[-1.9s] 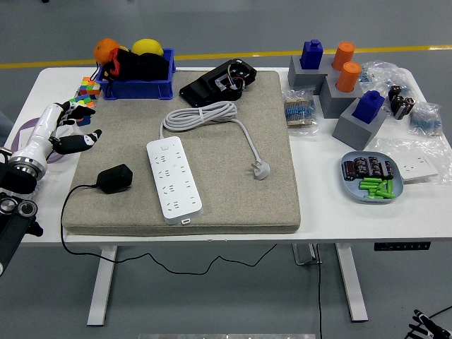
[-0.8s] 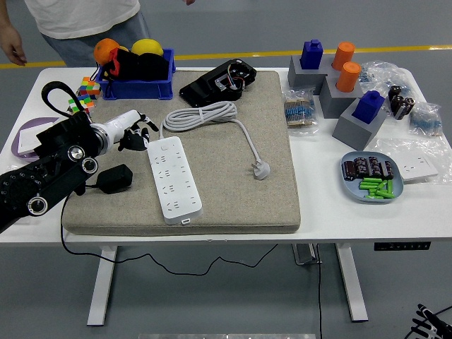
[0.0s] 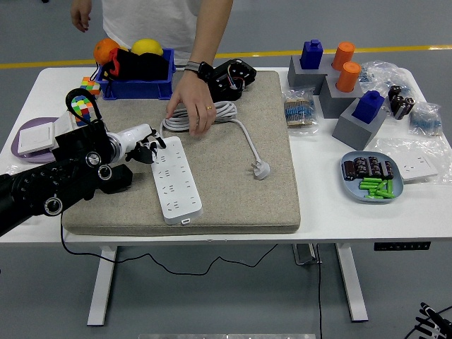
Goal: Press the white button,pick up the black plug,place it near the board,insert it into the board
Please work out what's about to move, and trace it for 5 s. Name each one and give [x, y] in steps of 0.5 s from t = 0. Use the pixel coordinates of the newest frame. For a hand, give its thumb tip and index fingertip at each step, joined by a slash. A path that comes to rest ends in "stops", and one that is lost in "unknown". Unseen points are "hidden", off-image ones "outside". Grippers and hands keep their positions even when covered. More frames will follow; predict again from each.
left robot hand: [154, 145]/[165, 147] [155, 148]/[165, 149] [162, 133]/[174, 133] [135, 150]/[144, 145] [119, 170]/[122, 156] [116, 178]/[118, 151] [115, 182]/[118, 153] [118, 187]/[122, 158] [120, 186]/[124, 159] [117, 178]/[122, 152] [114, 173]/[119, 147]
human hand on the left: [88, 26]/[85, 32] [104, 27]/[102, 34] [102, 29]/[100, 36] [103, 31]/[101, 37] [105, 32]/[103, 38] [106, 32]/[104, 38] stops
human hand on the right: [167, 117]/[192, 135] [164, 136]/[188, 155] [163, 129]/[187, 155] [159, 132]/[186, 156] stops

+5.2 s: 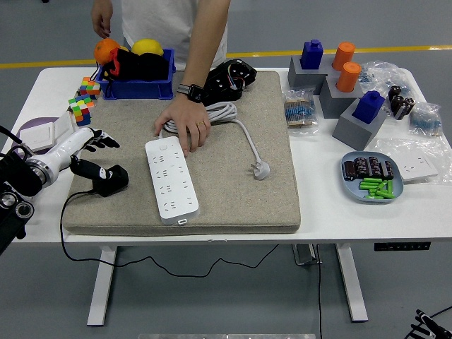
black plug adapter: [110, 181] [110, 181] [110, 181] [110, 181] [111, 182] [121, 167] [144, 157] [155, 162] [154, 165] stops
left robot hand: [114, 174]/[119, 146] [112, 182]/[112, 165] [110, 191]/[107, 172] [112, 190]/[109, 171] [113, 190]/[109, 170] [122, 174]/[119, 155] [144, 166]/[143, 143] [156, 172]/[156, 146] [156, 174]/[157, 148] stops

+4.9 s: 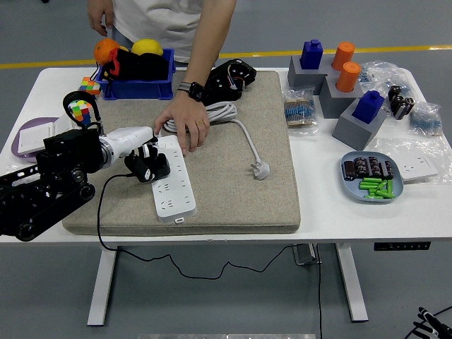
left robot hand: [155, 177]/[156, 151] [157, 177]/[158, 152] [160, 176]/[161, 151] [160, 176]/[162, 152] [160, 174]/[163, 153] [166, 140]/[164, 117] [125, 100]/[104, 72] [101, 100]/[71, 73] [90, 108]/[57, 81] [86, 109]/[54, 81] [84, 105]/[52, 77]
right robot hand: [420, 309]/[418, 315] [420, 308]/[417, 315] [419, 309]/[417, 316] [419, 310]/[416, 316] [418, 309]/[415, 316] [418, 311]/[415, 318] [416, 313]/[413, 320] [414, 313]/[411, 320] [412, 312]/[410, 319] [413, 311]/[410, 317] [414, 308]/[411, 315]
human hand on the right: [155, 133]/[184, 155] [156, 133]/[185, 155] [156, 133]/[186, 155] [156, 133]/[186, 155] [156, 133]/[186, 155] [156, 133]/[186, 155] [161, 108]/[189, 128] outside outside outside outside

